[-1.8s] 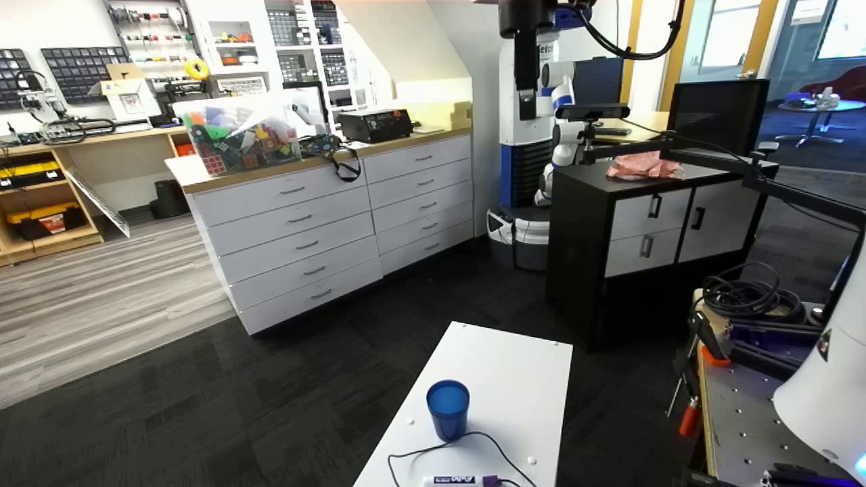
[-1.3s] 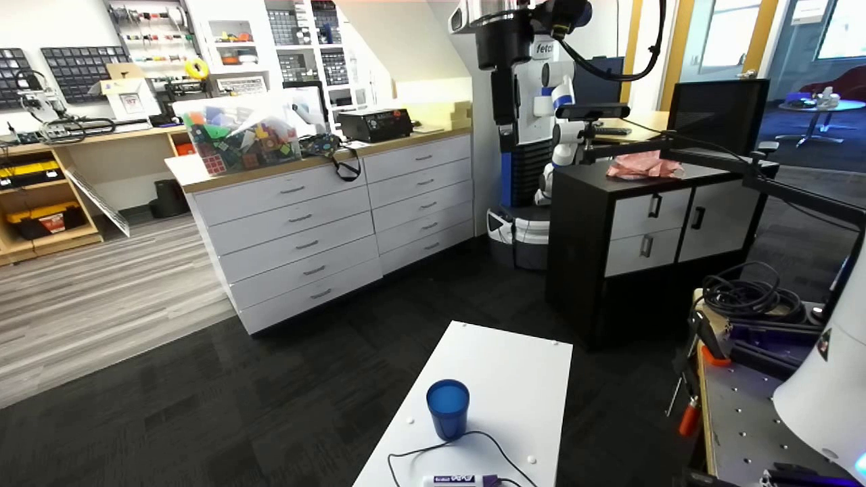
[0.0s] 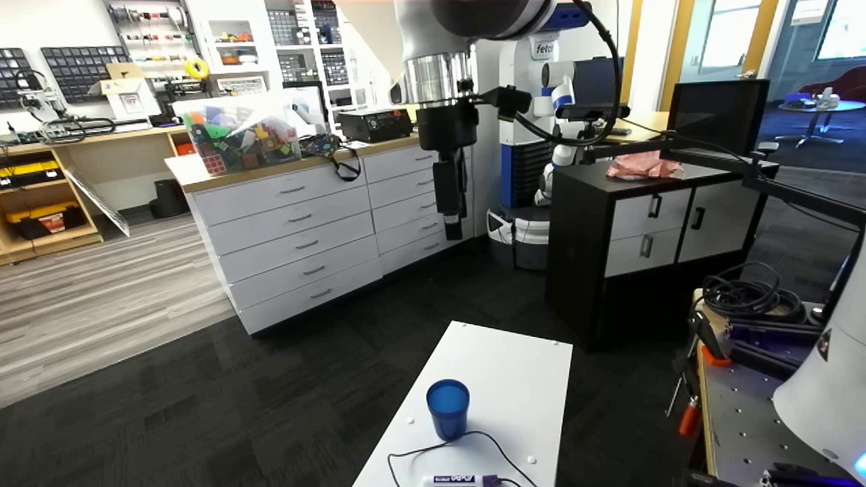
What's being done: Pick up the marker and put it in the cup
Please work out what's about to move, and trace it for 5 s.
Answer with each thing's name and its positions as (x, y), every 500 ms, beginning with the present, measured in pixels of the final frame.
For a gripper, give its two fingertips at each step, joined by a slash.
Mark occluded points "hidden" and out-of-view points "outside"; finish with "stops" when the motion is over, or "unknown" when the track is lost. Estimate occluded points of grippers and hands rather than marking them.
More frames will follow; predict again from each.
gripper: (460, 217)/(455, 237) (459, 219)/(454, 240) (455, 252)/(451, 276) (440, 285)/(433, 312) (436, 329)/(434, 364) (434, 366)/(436, 408) (445, 393)/(450, 438) (446, 396)/(452, 442) (455, 414)/(462, 462) (446, 426)/(452, 479) (449, 440)/outside

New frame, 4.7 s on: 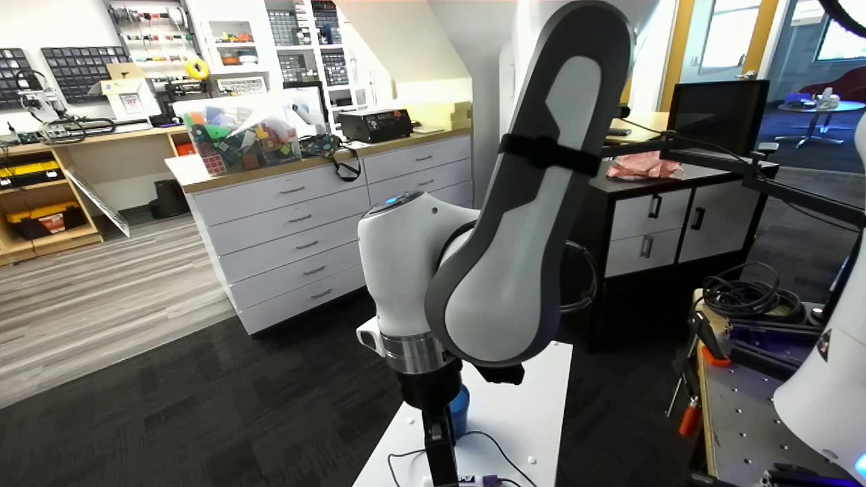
gripper: (444, 430)/(450, 486) (451, 445)/outside (445, 444)/outside (430, 439)/outside (425, 456)/outside (432, 469)/outside (434, 463)/outside (437, 457)/outside (443, 458)/outside (445, 452)/outside (429, 447)/outside

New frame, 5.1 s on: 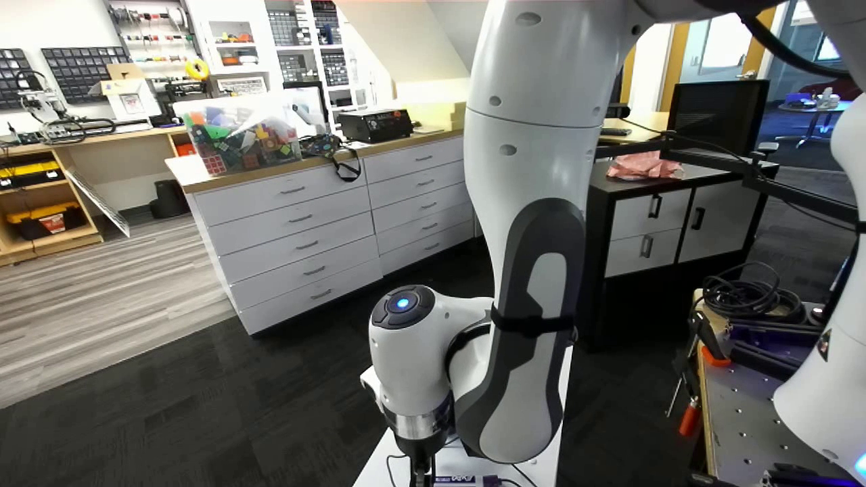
purple Expo marker: (461, 480) (461, 480) (461, 480) (461, 480) (461, 484) hidden hidden (456, 479) (449, 460) (435, 431) (425, 405)
gripper: (427, 448)/outside (424, 455)/outside (427, 458)/outside (431, 462)/outside (439, 480)/outside outside outside (435, 479)/outside (427, 455)/(427, 467) (414, 427)/(413, 439) (402, 401)/(401, 412)

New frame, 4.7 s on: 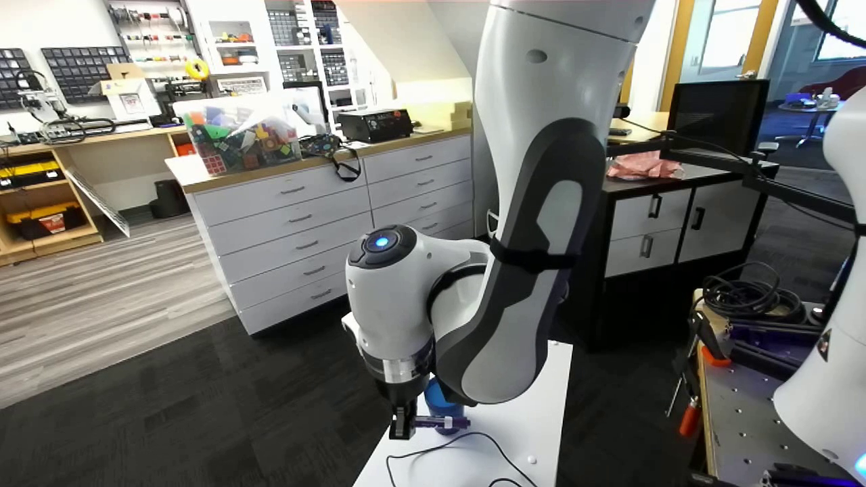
purple Expo marker: (430, 422) (423, 398) (422, 382) (427, 374) (436, 370) (439, 364) (433, 353) (426, 349) (416, 353) (410, 358) (412, 364)
gripper: (409, 417)/(408, 429) (400, 392)/(398, 403) (399, 376)/(397, 387) (404, 364)/(401, 376) (418, 357)/(414, 367) (422, 350)/(417, 360) (415, 338)/(410, 347) (407, 332)/(401, 341) (389, 336)/(383, 345) (396, 341)/(390, 350) (398, 348)/(392, 358)

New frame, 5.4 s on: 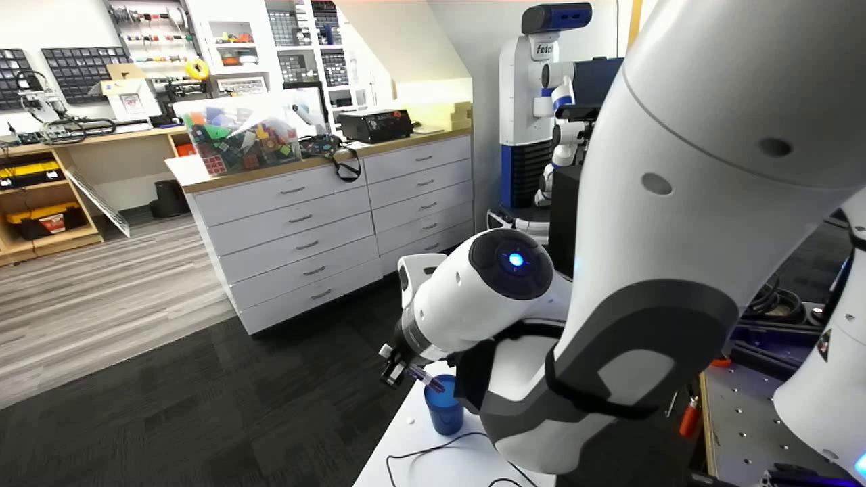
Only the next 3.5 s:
purple Expo marker: (413, 369) (415, 372) (425, 372) (430, 373) (430, 372) (428, 372) (433, 381) (437, 388)
gripper: (395, 353)/(390, 363) (399, 356)/(394, 365) (411, 354)/(404, 363) (419, 356)/(413, 365) (416, 355)/(410, 364) (409, 353)/(402, 362) (410, 348)/(390, 375) (417, 343)/(387, 383)

